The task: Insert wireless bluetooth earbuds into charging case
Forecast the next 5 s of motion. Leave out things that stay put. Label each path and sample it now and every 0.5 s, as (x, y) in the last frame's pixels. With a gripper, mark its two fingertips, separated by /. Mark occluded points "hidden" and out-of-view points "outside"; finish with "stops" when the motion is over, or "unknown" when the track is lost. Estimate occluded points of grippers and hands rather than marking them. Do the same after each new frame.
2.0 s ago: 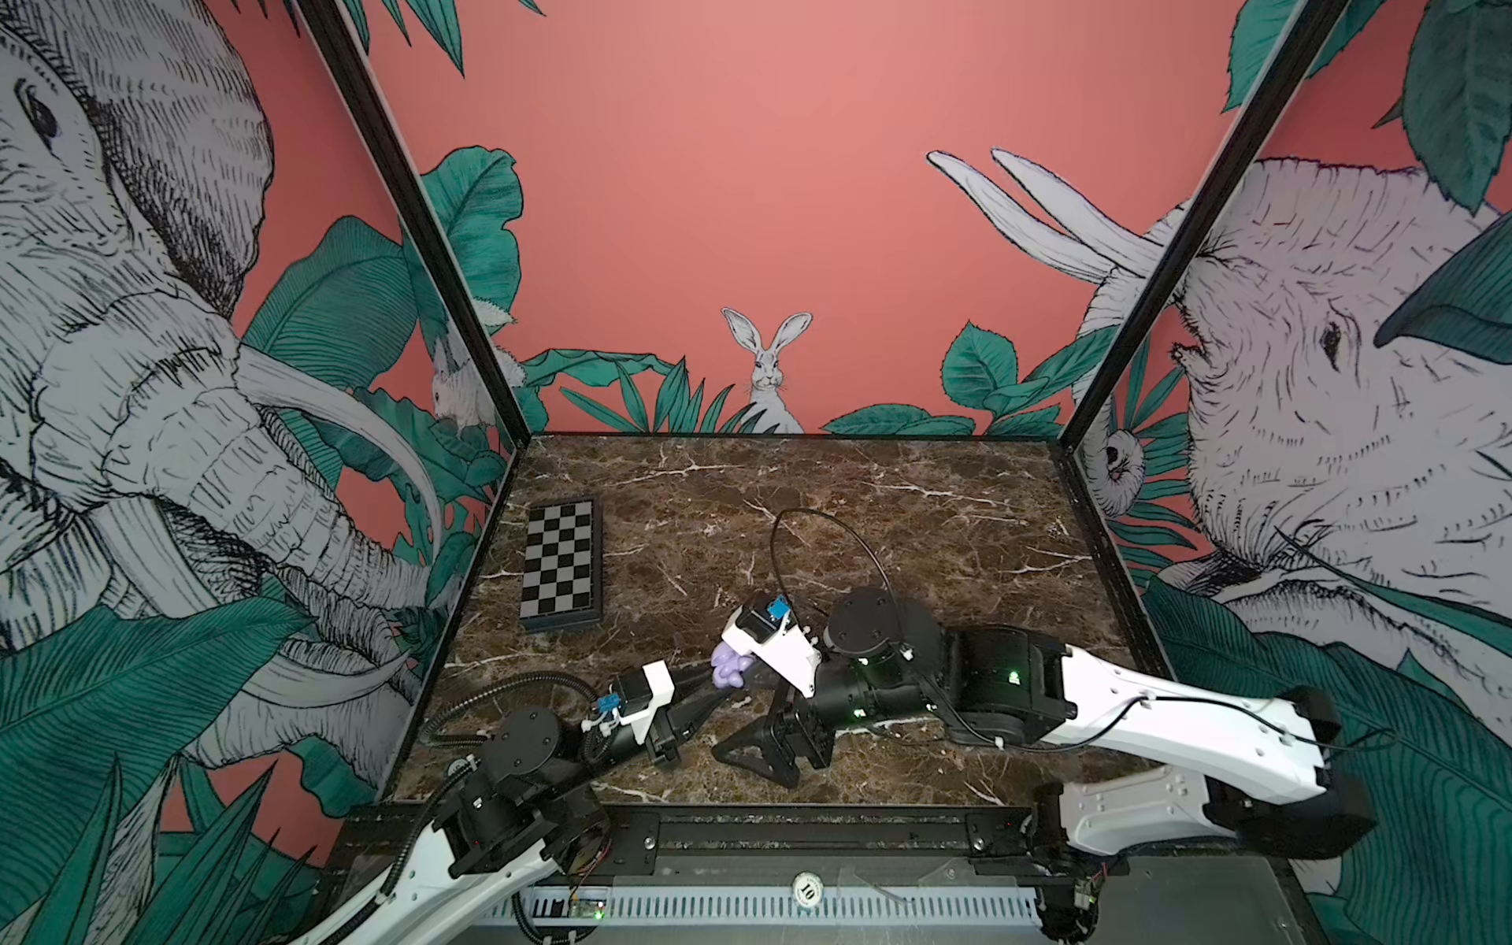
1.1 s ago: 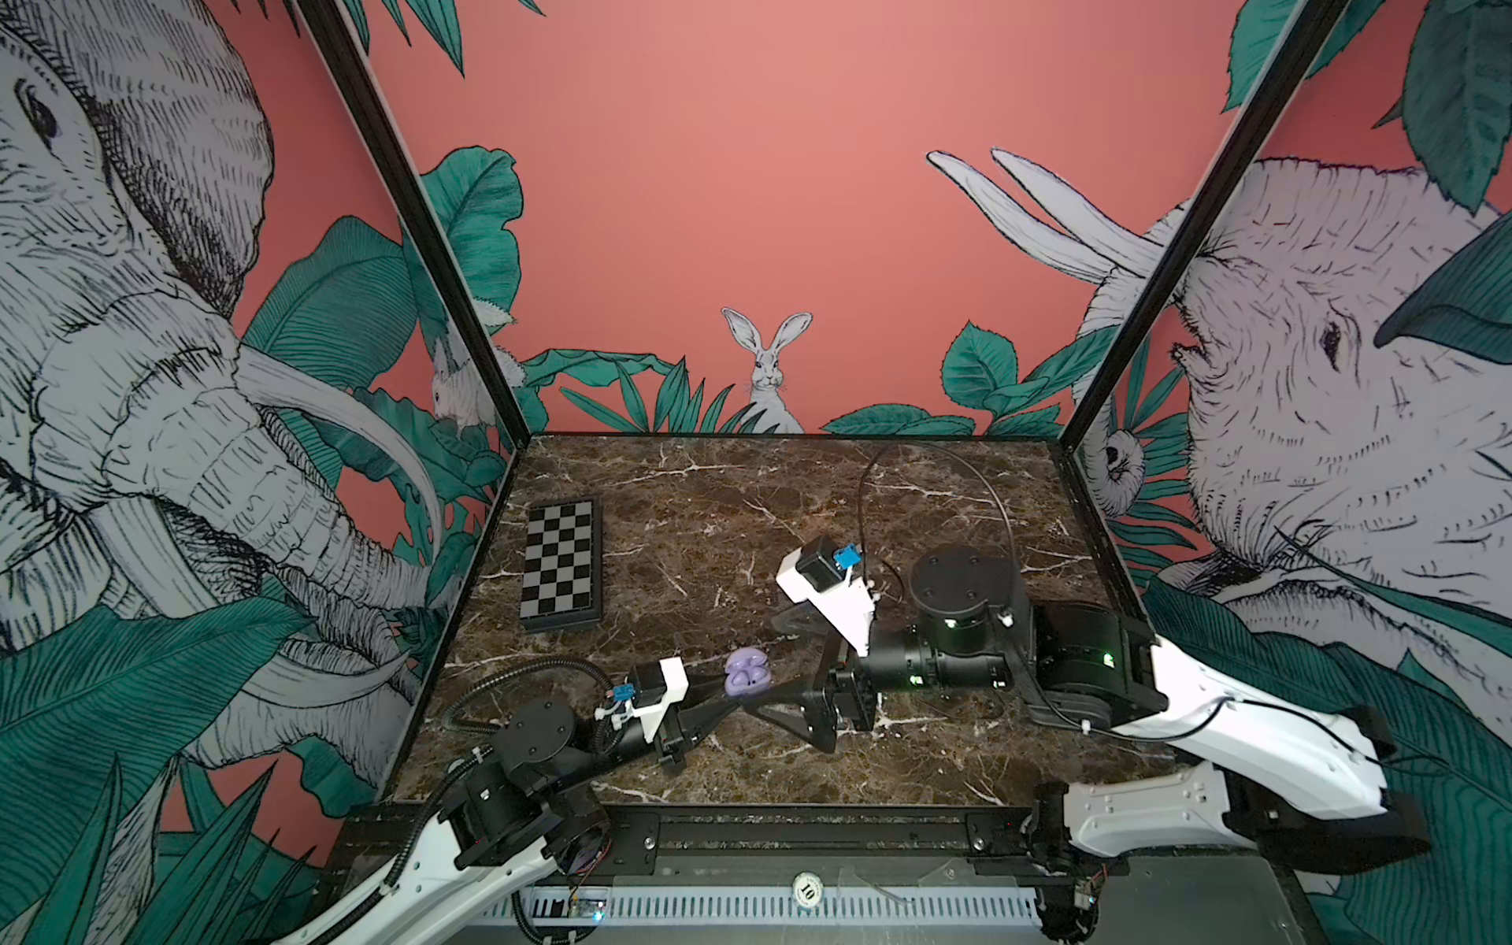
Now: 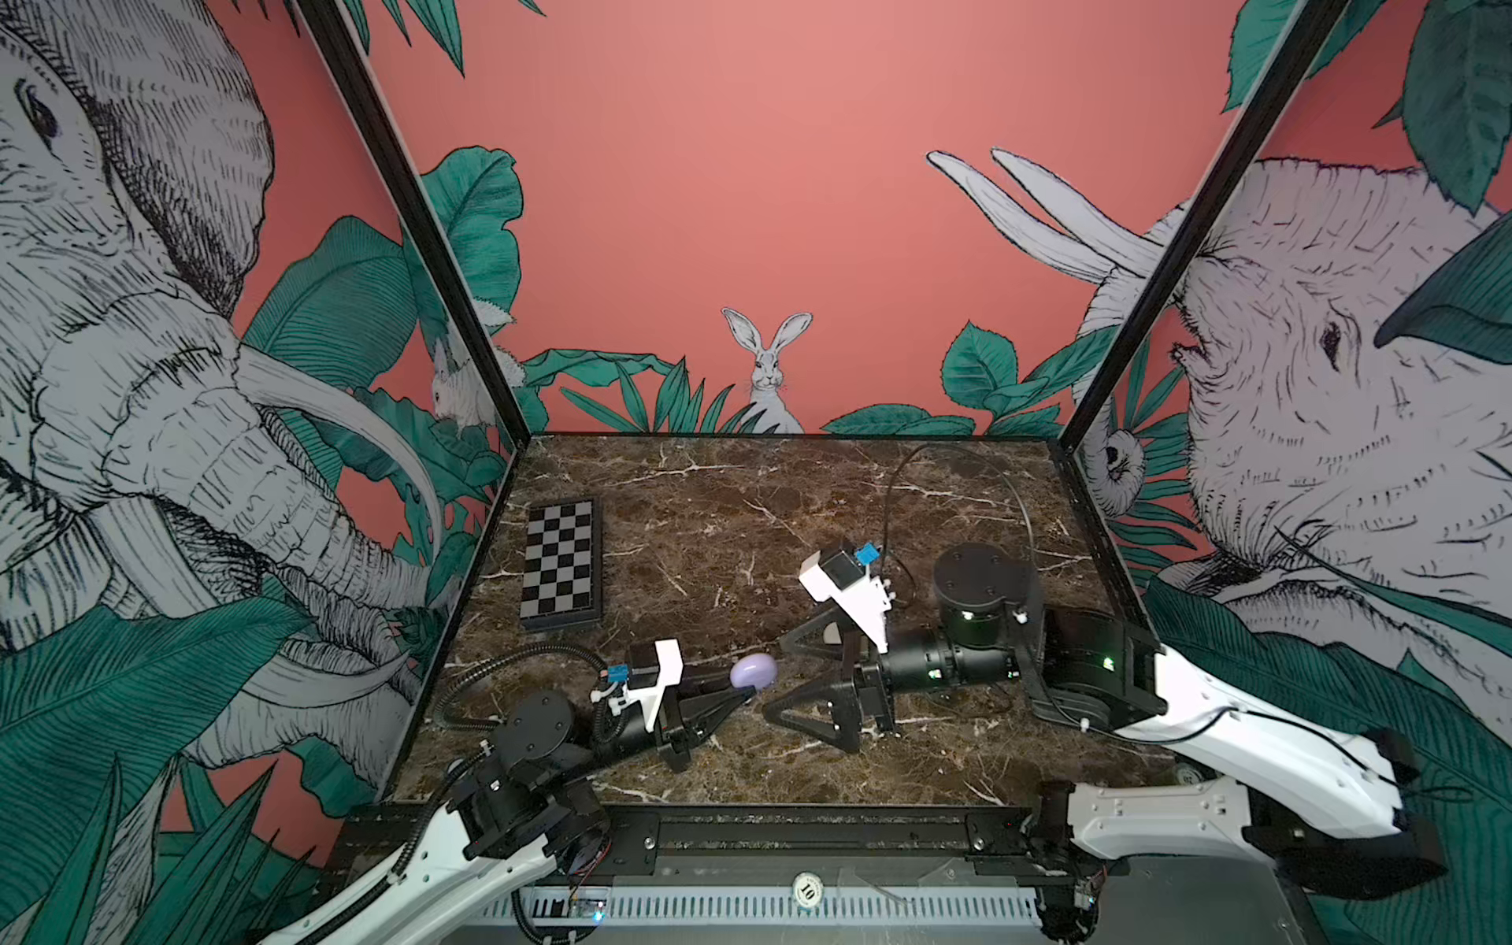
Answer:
purple charging case: (754, 671) (752, 649) (750, 628) (750, 619) (751, 619) (749, 621) (749, 621) (749, 621) hidden (749, 621) hidden
robot's left gripper: (750, 670)/(755, 686) (738, 632)/(747, 639) (737, 629)/(747, 630) (752, 627)/(762, 626) (748, 627)/(757, 625) (745, 629)/(756, 628) (732, 616)/(752, 614) (692, 600)/(740, 590) (706, 637)/(757, 618) (778, 624)/(831, 602) (812, 649)/(859, 630)
robot's right gripper: (765, 714)/(780, 650) (799, 607)/(852, 569) (844, 614)/(905, 604) (848, 629)/(907, 621) (847, 636)/(905, 629) (845, 639)/(903, 632) (845, 641)/(903, 634) (859, 634)/(918, 626) (882, 634)/(941, 626) (907, 616)/(970, 610) (939, 612)/(1006, 607)

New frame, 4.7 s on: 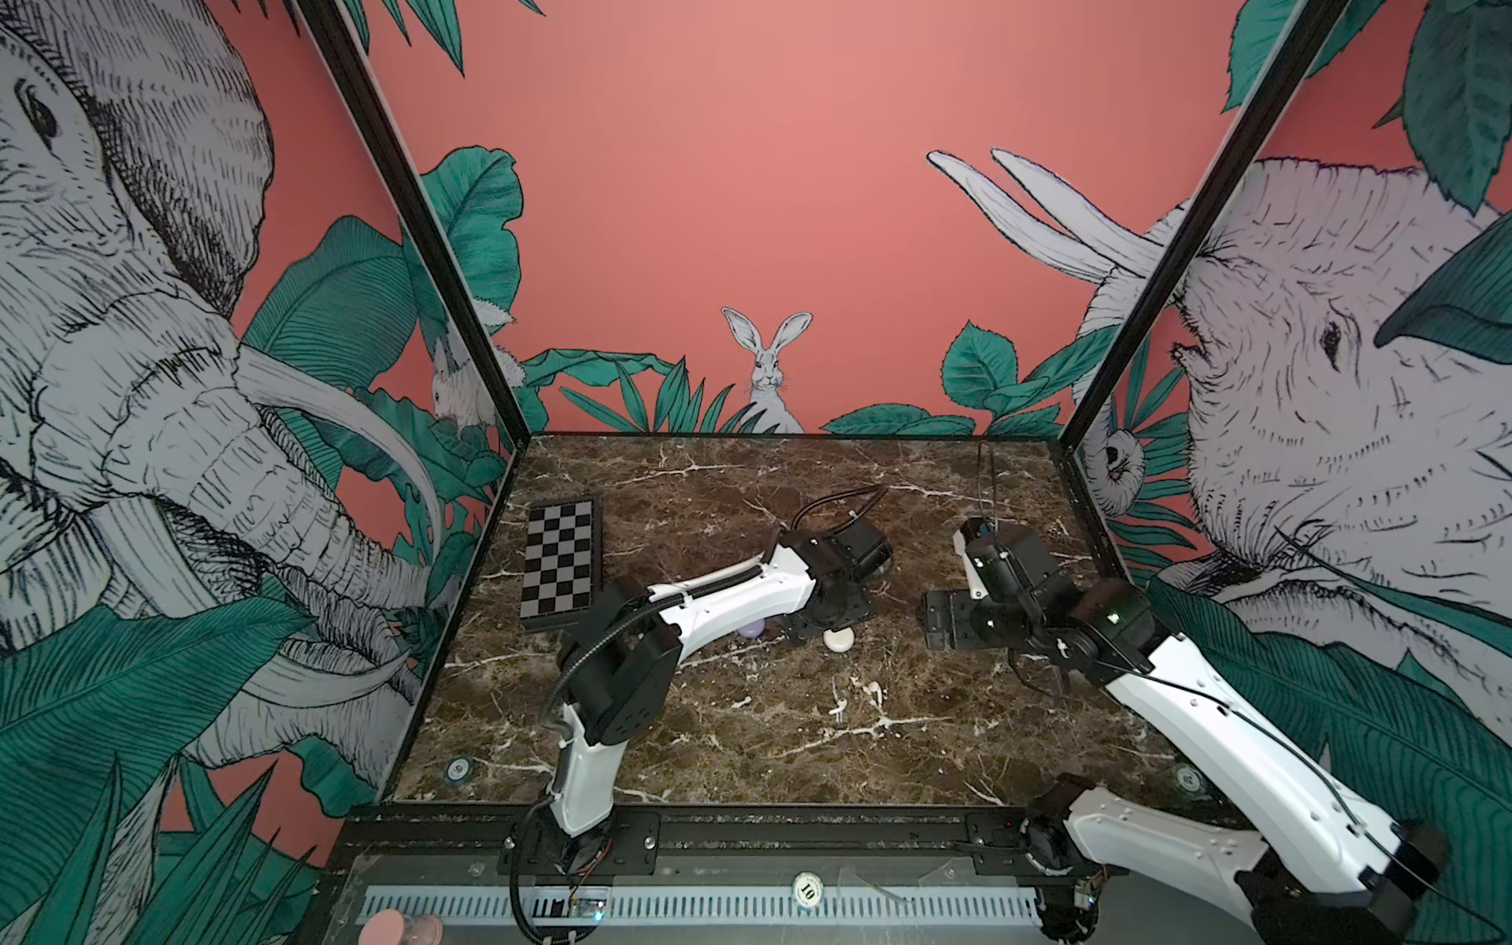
white charging case: (839, 636) hidden hidden hidden (780, 650) (783, 658) (781, 667) (775, 671) stops
robot's left gripper: (806, 630)/(857, 611) (816, 653)/(860, 635) (826, 650)/(855, 638) (817, 645)/(845, 646) (769, 629)/(790, 654) (770, 646)/(787, 676) (780, 656)/(792, 691) (781, 653)/(792, 688) (780, 657)/(790, 693) (782, 665)/(790, 701) (779, 669)/(787, 705)
robot's right gripper: (920, 615)/(985, 610) (946, 611)/(1013, 607) (948, 617)/(1014, 613) (942, 621)/(1006, 616) (908, 626)/(962, 619) (847, 641)/(869, 643) (802, 648)/(819, 651) (793, 668)/(806, 669) (790, 683)/(800, 683) stops

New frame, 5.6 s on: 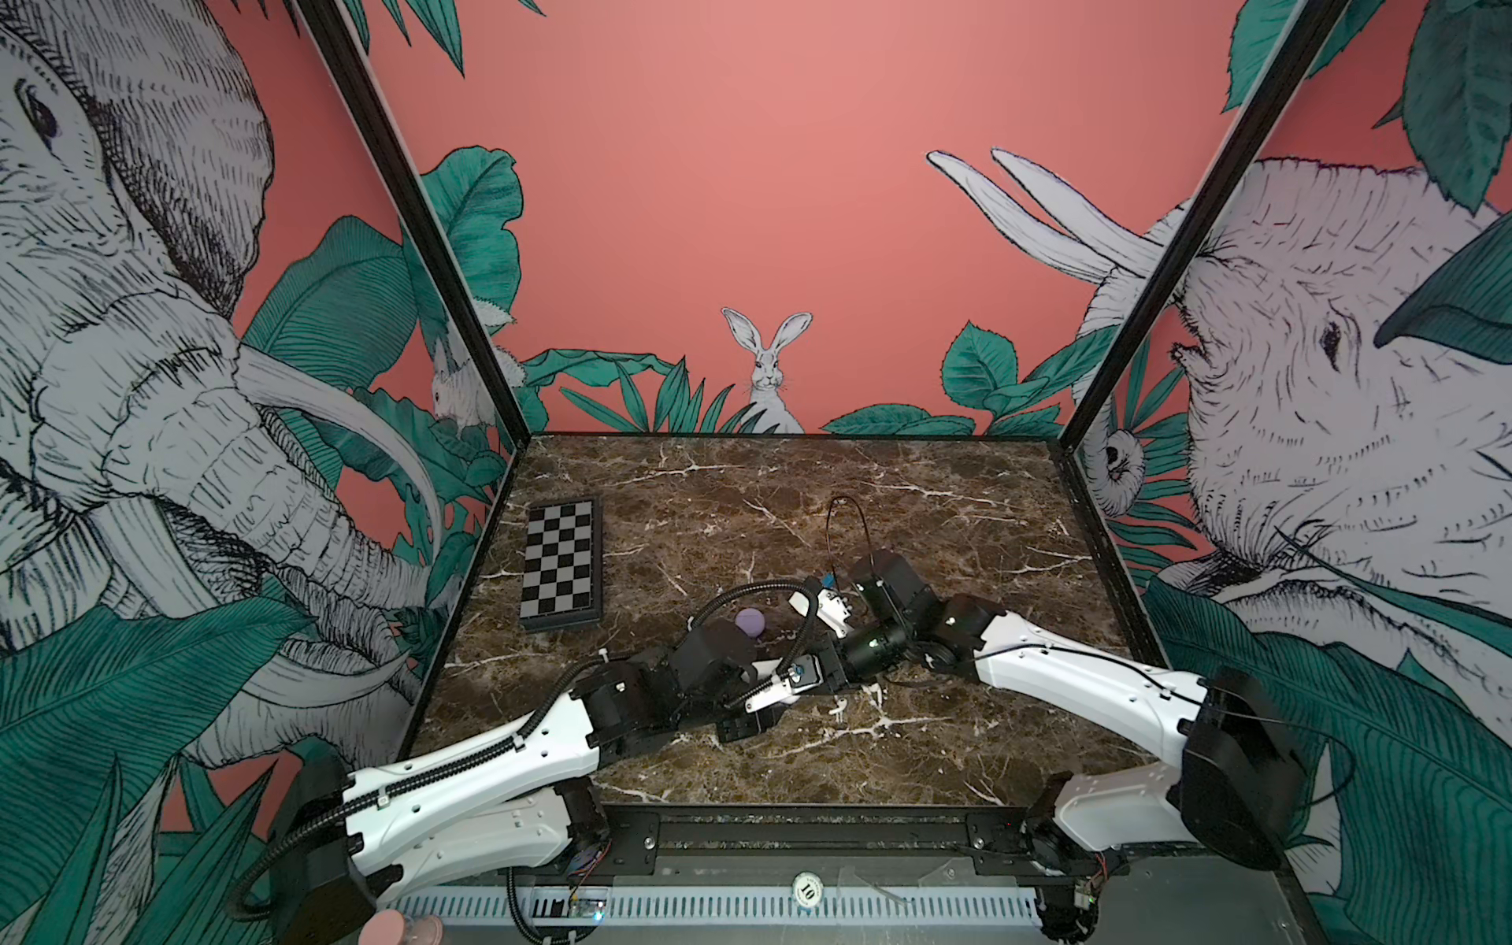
white charging case: (770, 673) (772, 669) (791, 665) (807, 669) (811, 686) (814, 696) (817, 701) (805, 698) (787, 701) (776, 705) (772, 702)
robot's left gripper: (778, 668)/(786, 704) (778, 659)/(789, 706) (759, 633)/(783, 708) (763, 685)/(779, 753) (802, 686)/(805, 719) (809, 706)/(809, 723) (813, 714)/(813, 724) (793, 687)/(795, 703) (785, 696)/(786, 715) (774, 698)/(775, 716) (773, 695)/(775, 713)
robot's right gripper: (782, 692)/(790, 692) (780, 693)/(786, 693) (797, 673)/(802, 672) (814, 681)/(815, 676) (821, 704)/(821, 698) (819, 711)/(818, 704) (819, 719)/(819, 702) (843, 708)/(851, 650) (834, 686)/(856, 623) (807, 723)/(831, 642) (782, 717)/(809, 638)

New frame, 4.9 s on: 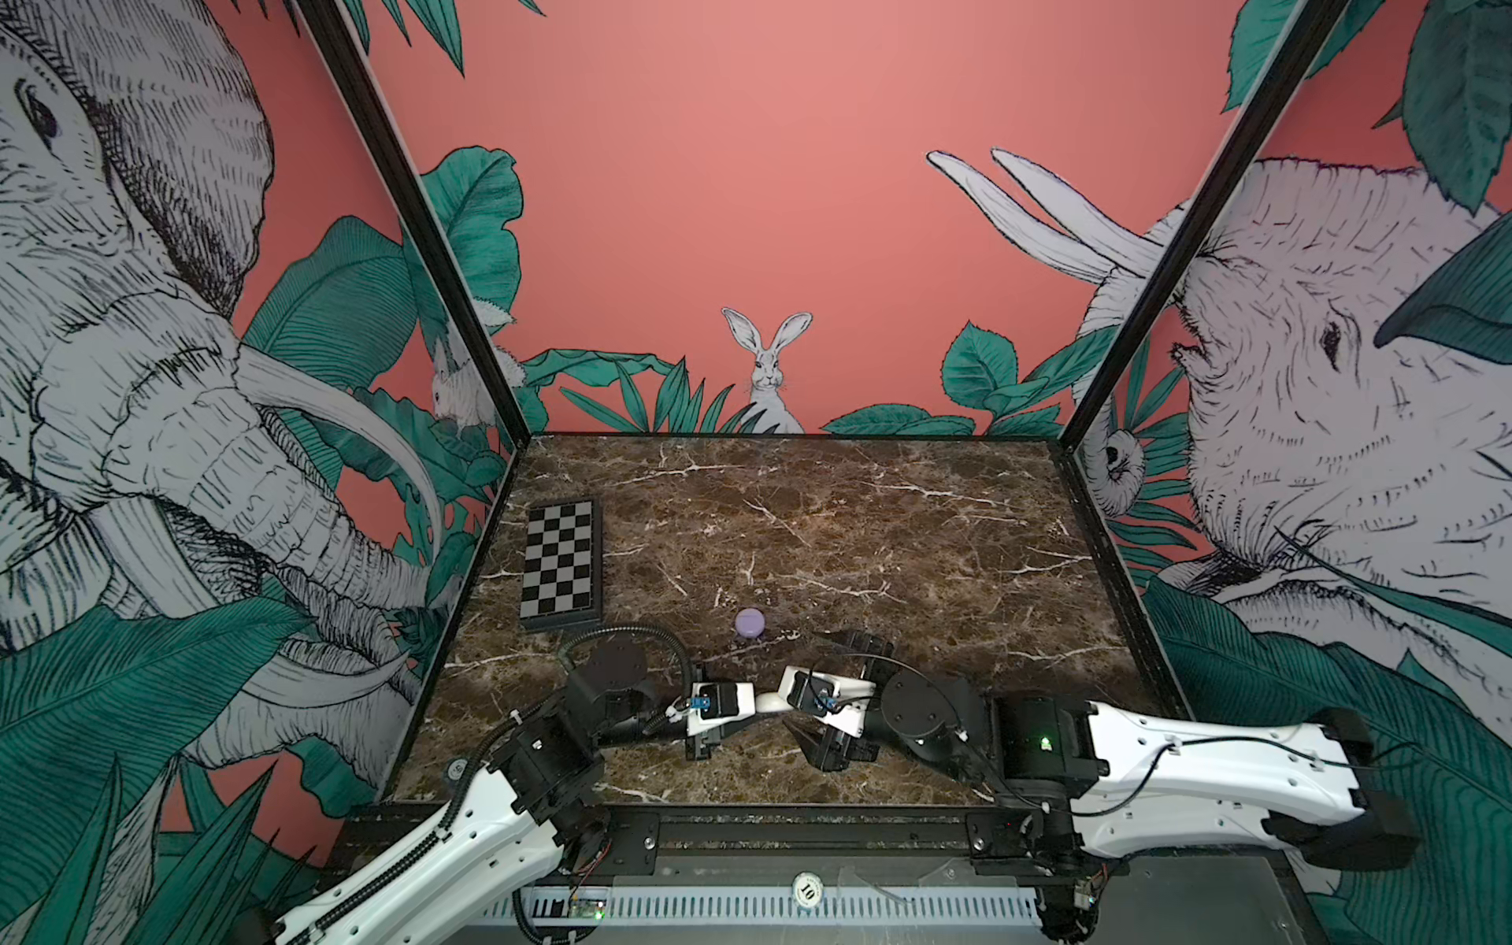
robot's right gripper: (785, 720)/(811, 640) (781, 716)/(808, 639) (787, 704)/(817, 628) (796, 690)/(832, 615) (791, 720)/(816, 639) (786, 701)/(815, 625) (801, 684)/(838, 609) (875, 614)/(933, 585) (884, 671)/(923, 667) (866, 689)/(902, 688) (866, 686)/(894, 682)

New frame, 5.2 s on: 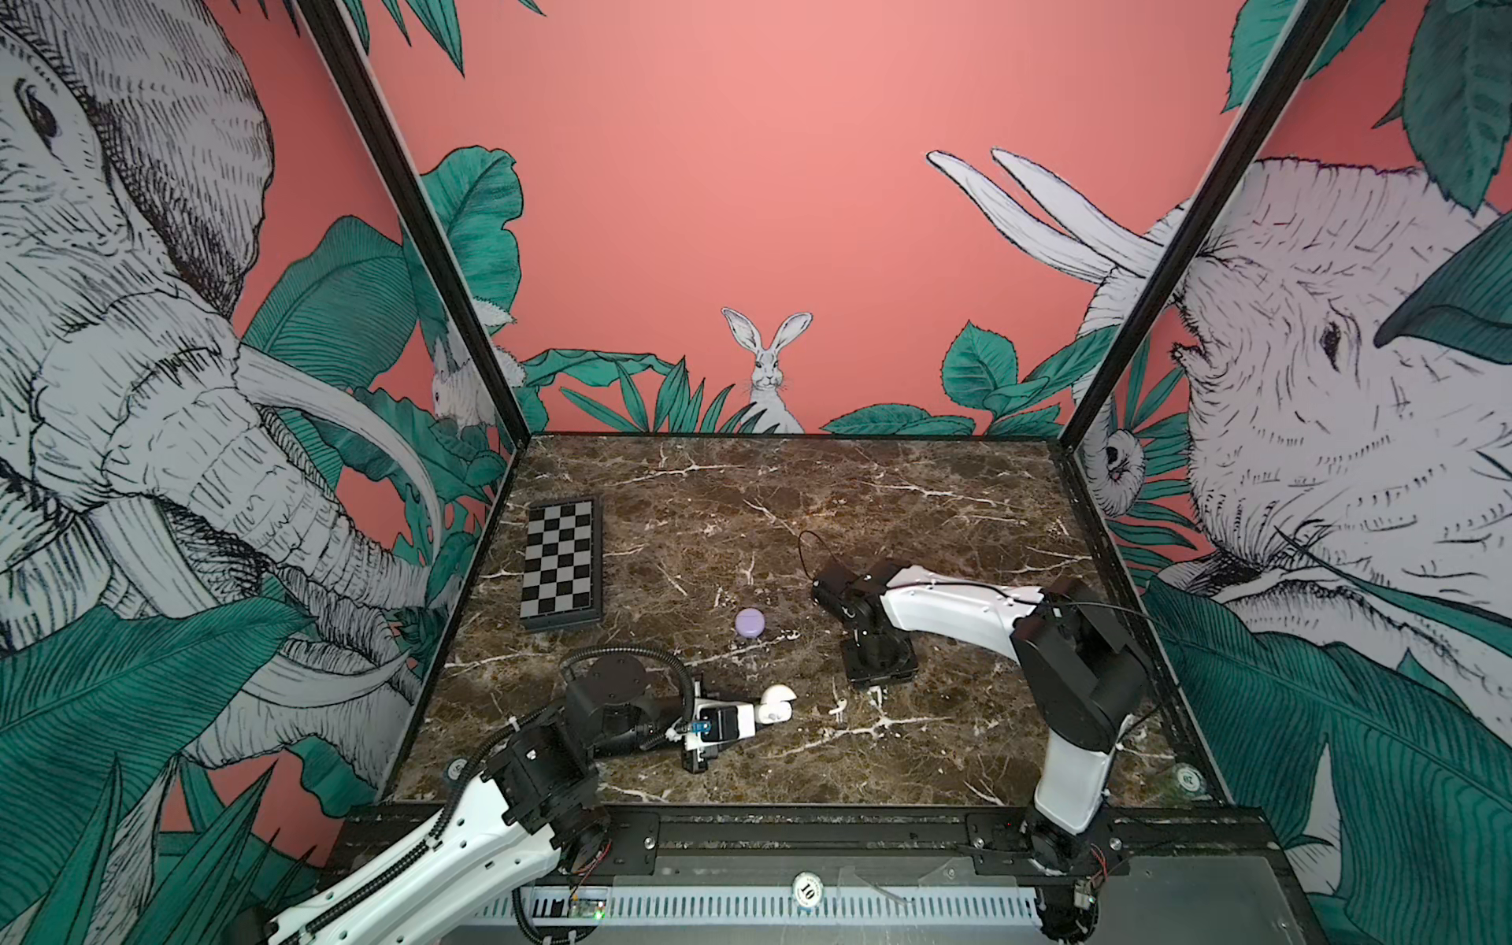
robot's right gripper: (867, 687)/(892, 683) (868, 687)/(888, 684) (867, 691)/(884, 688) (869, 695)/(885, 692) (873, 694)/(881, 693) (872, 695)/(879, 694) (867, 697)/(875, 696) (860, 686)/(867, 686) stops

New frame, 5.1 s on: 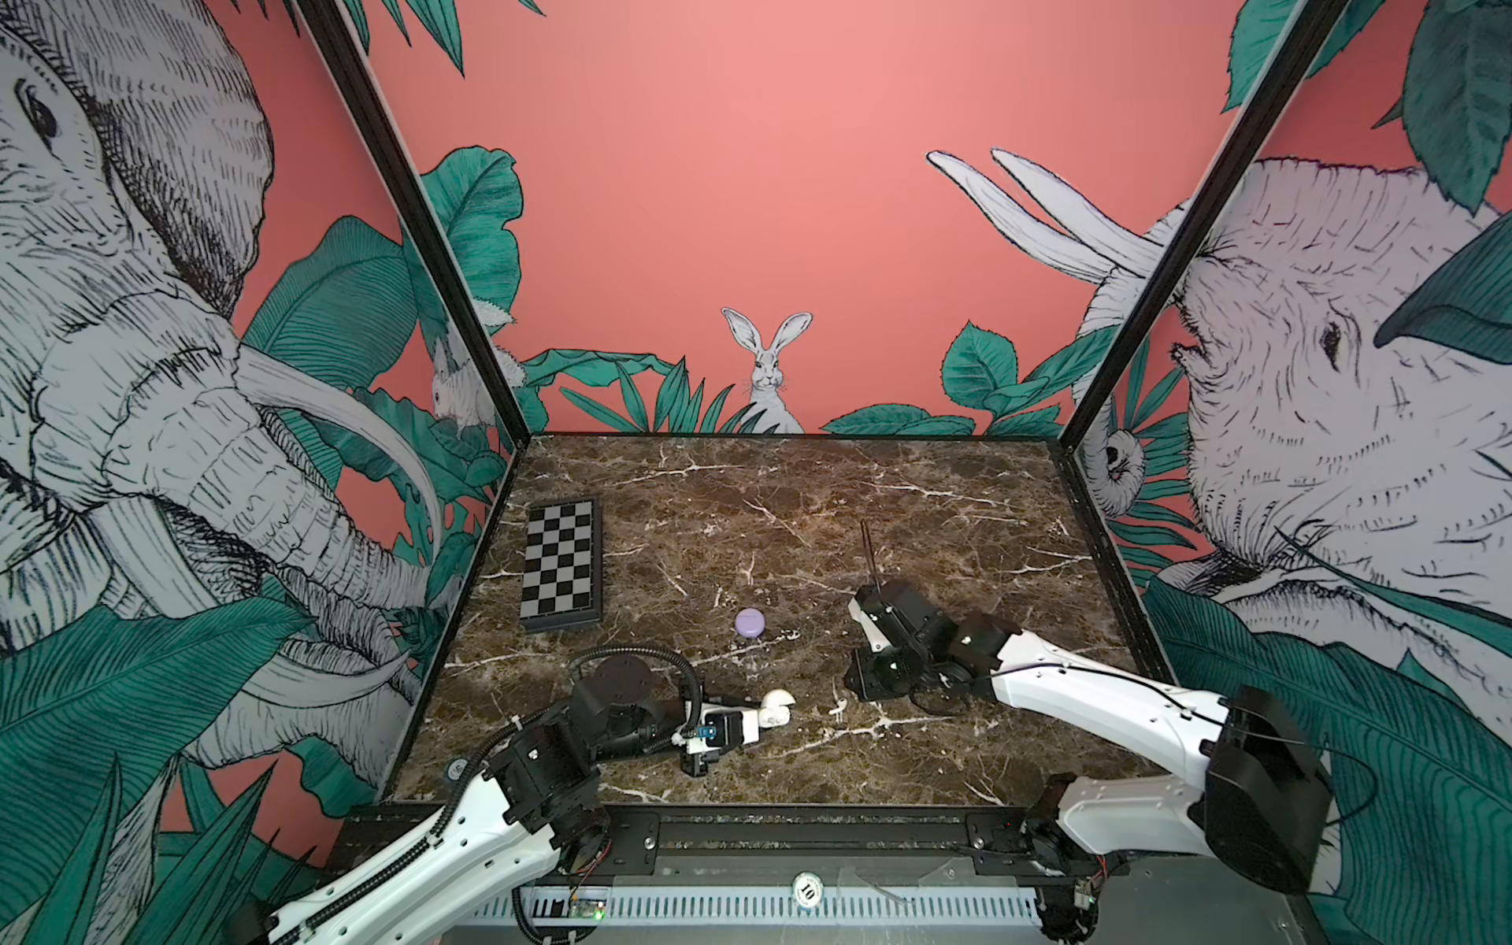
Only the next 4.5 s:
white charging case: (775, 709) (777, 705) (784, 695) (794, 681) (810, 660) (822, 650) stops
robot's left gripper: (769, 708)/(770, 726) (772, 705)/(773, 723) (778, 699)/(780, 717) (789, 685)/(792, 703) (810, 659)/(814, 674) (826, 657)/(829, 671) stops
robot's right gripper: (846, 684)/(852, 683) (838, 672)/(844, 670) (836, 665)/(843, 663) (840, 656)/(846, 653) (843, 645)/(849, 641) (841, 637)/(847, 632) (830, 643)/(836, 637) (827, 646)/(832, 640) stops

